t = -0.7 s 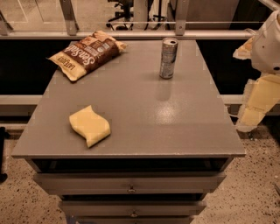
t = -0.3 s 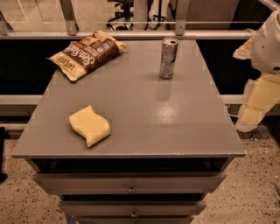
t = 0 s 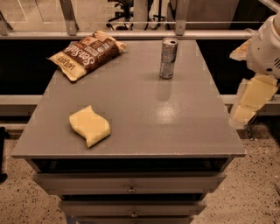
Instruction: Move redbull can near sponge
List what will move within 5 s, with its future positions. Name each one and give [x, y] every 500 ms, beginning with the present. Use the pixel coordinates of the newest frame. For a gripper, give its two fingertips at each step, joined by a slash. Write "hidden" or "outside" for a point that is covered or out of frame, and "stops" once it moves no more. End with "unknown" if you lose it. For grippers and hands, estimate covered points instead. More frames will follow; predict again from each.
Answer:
silver redbull can: [168, 58] [168, 58] [168, 58] [168, 58] [168, 58] [168, 58] [166, 58] [166, 58] [166, 58] [164, 56] [156, 57]
robot gripper: [234, 125]/[231, 56] [209, 113]/[216, 58] [192, 101]/[206, 56] [179, 90]/[197, 53] [166, 78]/[189, 49] [160, 70]/[178, 47] [159, 59]/[169, 46] [161, 54]/[166, 47] [161, 54]/[166, 47] [159, 52]/[164, 45] [151, 53]/[156, 45]

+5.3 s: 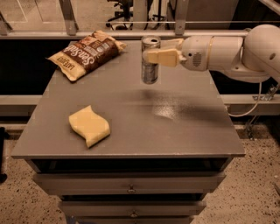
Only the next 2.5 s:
silver redbull can: [150, 60] [138, 74] [126, 88] [116, 94] [112, 97] [110, 98]
robot gripper: [144, 56]/[150, 46] [131, 70]/[138, 60] [119, 84]/[126, 73] [109, 90]/[116, 80] [104, 95]/[112, 81] [102, 98]/[112, 81]

